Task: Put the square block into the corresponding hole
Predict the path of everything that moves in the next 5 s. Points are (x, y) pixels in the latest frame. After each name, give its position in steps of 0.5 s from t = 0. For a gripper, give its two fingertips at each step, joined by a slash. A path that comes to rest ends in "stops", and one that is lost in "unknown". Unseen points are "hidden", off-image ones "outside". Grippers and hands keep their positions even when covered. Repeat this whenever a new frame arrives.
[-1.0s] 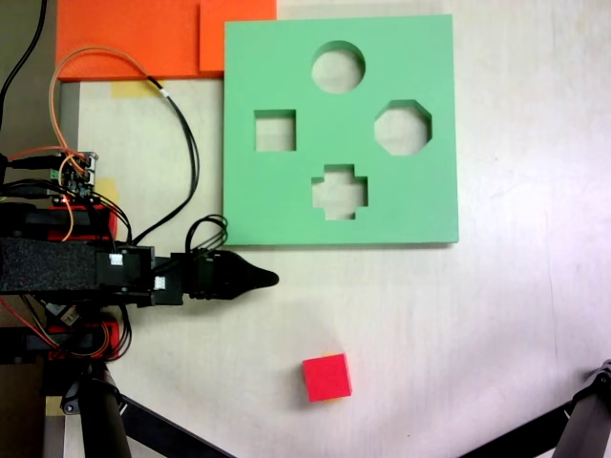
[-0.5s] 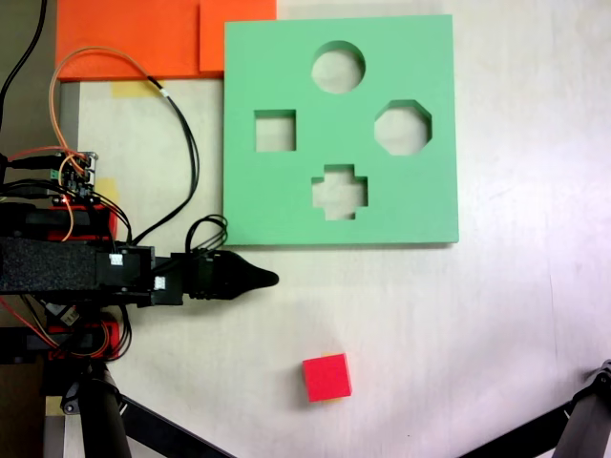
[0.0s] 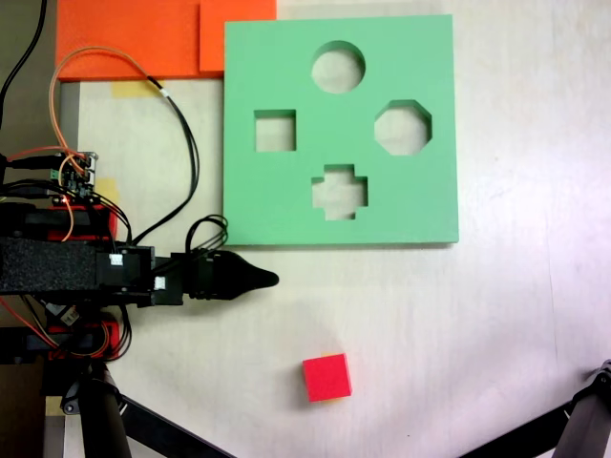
red square block: (327, 378) (327, 378) hidden hidden hidden hidden (329, 305) (287, 177) (274, 121) (272, 122) (271, 126)
gripper: (278, 274)/(252, 272) (283, 317)/(263, 280) (308, 336)/(287, 293) (350, 410)/(316, 328) (340, 411)/(312, 339) (326, 380)/(311, 342) (327, 353)/(313, 313) (285, 180)/(266, 145) (284, 147)/(267, 111) (284, 144)/(267, 110) (284, 149)/(268, 116)

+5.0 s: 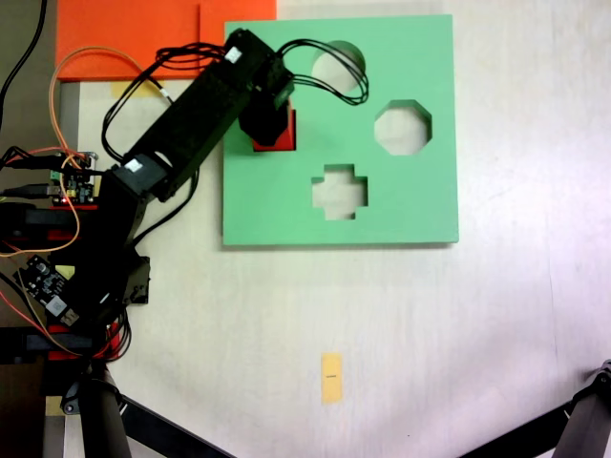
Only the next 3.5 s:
gripper: (284, 149)/(268, 116) (300, 170)/(262, 105) (314, 120)/(241, 73) (332, 215)/(280, 210) (287, 251)/(253, 252) (279, 250)/(249, 258) (280, 276)/(251, 277) (280, 277)/(252, 277)

